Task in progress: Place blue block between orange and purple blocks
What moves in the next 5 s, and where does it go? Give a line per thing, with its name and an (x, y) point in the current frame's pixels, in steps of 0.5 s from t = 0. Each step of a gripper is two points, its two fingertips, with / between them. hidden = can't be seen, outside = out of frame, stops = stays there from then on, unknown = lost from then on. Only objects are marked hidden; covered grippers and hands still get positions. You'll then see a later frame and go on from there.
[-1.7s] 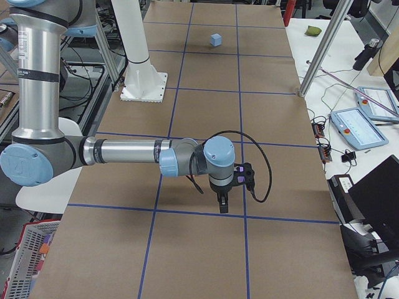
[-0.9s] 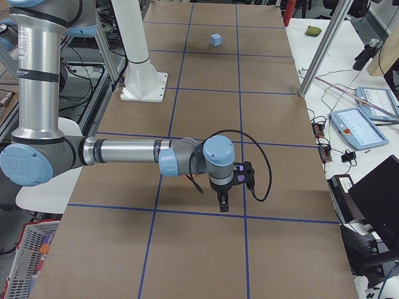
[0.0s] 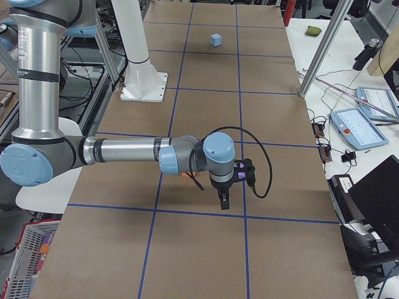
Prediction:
light blue block: (216, 40) (216, 40) (216, 40) (216, 40) (216, 40) (216, 40) (216, 39) (216, 38) (217, 43) (219, 53) (221, 67)
robot's left gripper: (229, 1)/(231, 6) (223, 17)/(227, 22) (218, 29)/(223, 34) (215, 32)/(220, 38) (213, 35)/(217, 41) (212, 36)/(217, 43) (213, 37)/(217, 43) (214, 38)/(217, 42) (218, 39)/(221, 42) (219, 50)/(220, 54) (222, 71)/(222, 76)

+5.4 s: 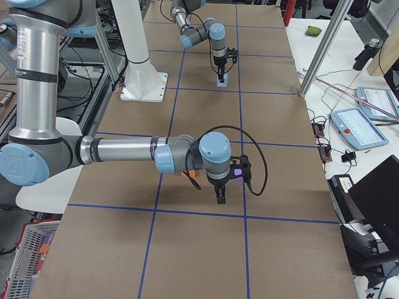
light blue block: (222, 80) (220, 86) stops
robot's left gripper: (223, 78)/(222, 83) (221, 84)/(220, 89) (221, 84)/(220, 91) (222, 80)/(221, 88) (231, 63)/(231, 70) (232, 49)/(232, 56) (233, 33)/(231, 40) (234, 24)/(231, 31) stops
robot's right gripper: (219, 176)/(221, 199) (220, 175)/(223, 197) (221, 170)/(225, 192) (229, 151)/(231, 172) (233, 114)/(234, 131) (227, 74)/(228, 86) (219, 68)/(219, 78) (219, 71)/(218, 81) (219, 76)/(219, 86) (219, 82)/(219, 91) (218, 84)/(218, 93)

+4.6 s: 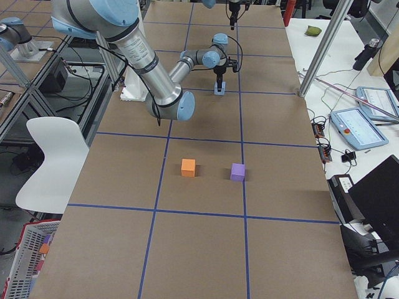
light blue block: (219, 88) (219, 88) (222, 94) (224, 101) (227, 108) (224, 126) (220, 145) (217, 161) (217, 168) (215, 168) (213, 169)
robot's left gripper: (235, 24)/(232, 31) (235, 24)/(232, 31) (234, 24)/(231, 31) (234, 23)/(231, 30) (234, 20)/(231, 27) (235, 13)/(231, 20) stops
robot's right gripper: (219, 83)/(219, 92) (218, 84)/(218, 93) (221, 82)/(221, 88) (224, 84)/(223, 91) (224, 105)/(224, 113) (220, 133)/(221, 141) (217, 149)/(218, 158) (214, 159)/(215, 168) (214, 164)/(214, 173) (211, 165)/(212, 174) (209, 162)/(210, 176)

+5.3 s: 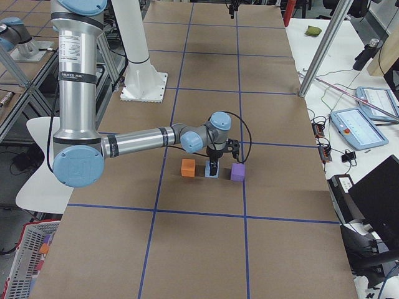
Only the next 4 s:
robot's left gripper: (235, 13)/(231, 20) (236, 11)/(232, 18) outside/(232, 7) outside stops
robot's right gripper: (211, 160)/(212, 175) (221, 157)/(222, 175) (218, 174)/(220, 194) (211, 182)/(212, 205) (208, 186)/(208, 209) (207, 189)/(207, 212) (213, 185)/(213, 207) (217, 184)/(217, 206) (221, 184)/(221, 206)

